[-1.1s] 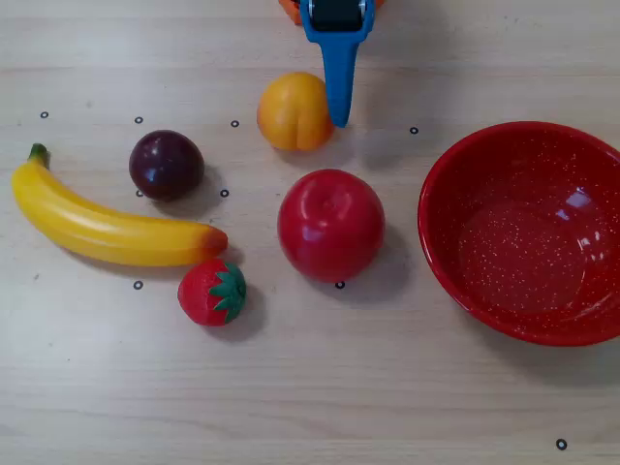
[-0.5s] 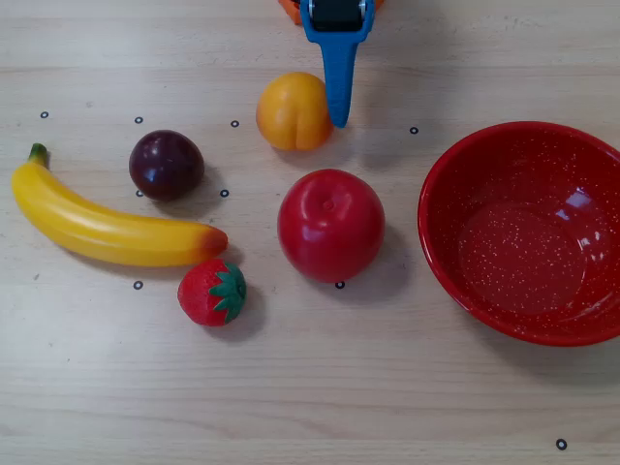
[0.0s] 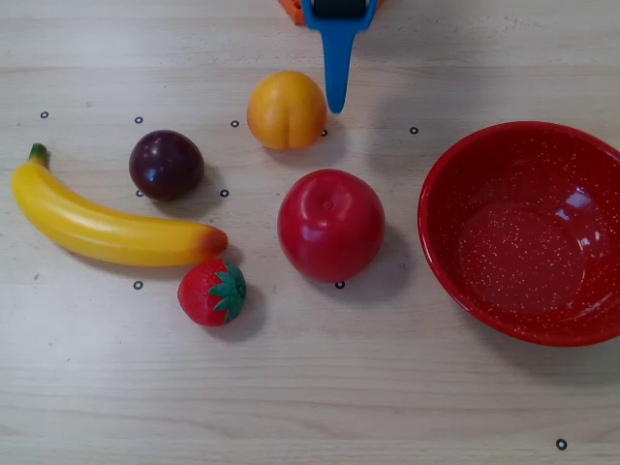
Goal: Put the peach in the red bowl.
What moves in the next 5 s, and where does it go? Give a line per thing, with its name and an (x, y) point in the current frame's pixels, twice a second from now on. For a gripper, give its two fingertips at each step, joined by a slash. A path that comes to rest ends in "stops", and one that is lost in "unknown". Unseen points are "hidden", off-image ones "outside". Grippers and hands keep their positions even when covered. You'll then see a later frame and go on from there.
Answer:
yellow-orange peach: (287, 110) (287, 110) (287, 110) (287, 110) (287, 110) (287, 110) (287, 110) (286, 112) (287, 112) (336, 94) (453, 62)
blue robot gripper: (335, 111)/(335, 93) (314, 94)/(317, 48) (287, 108)/(294, 42) (285, 133)/(292, 57) (290, 158)/(295, 75) (294, 173)/(296, 85) (294, 171)/(296, 85) (290, 166)/(295, 86) (290, 160)/(294, 86) (347, 145)/(338, 70) (484, 119)/(444, 36)

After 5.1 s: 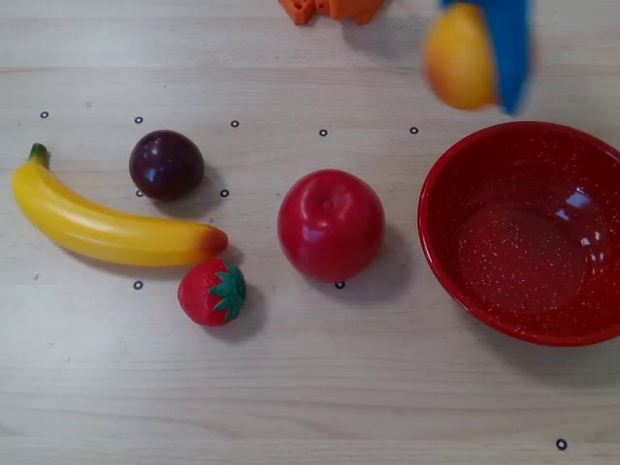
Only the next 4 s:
yellow-orange peach: (477, 55) (481, 137) (485, 218) (489, 244) (491, 232) (494, 221) (501, 214) (511, 209) (521, 205)
blue robot gripper: (511, 113)/(465, 29) (548, 180)/(485, 95) (585, 247)/(505, 161) (542, 233)/(473, 155) (446, 166)/(408, 99) (349, 98)/(342, 44) (317, 84)/(321, 41) (328, 105)/(329, 73) (339, 127)/(337, 106)

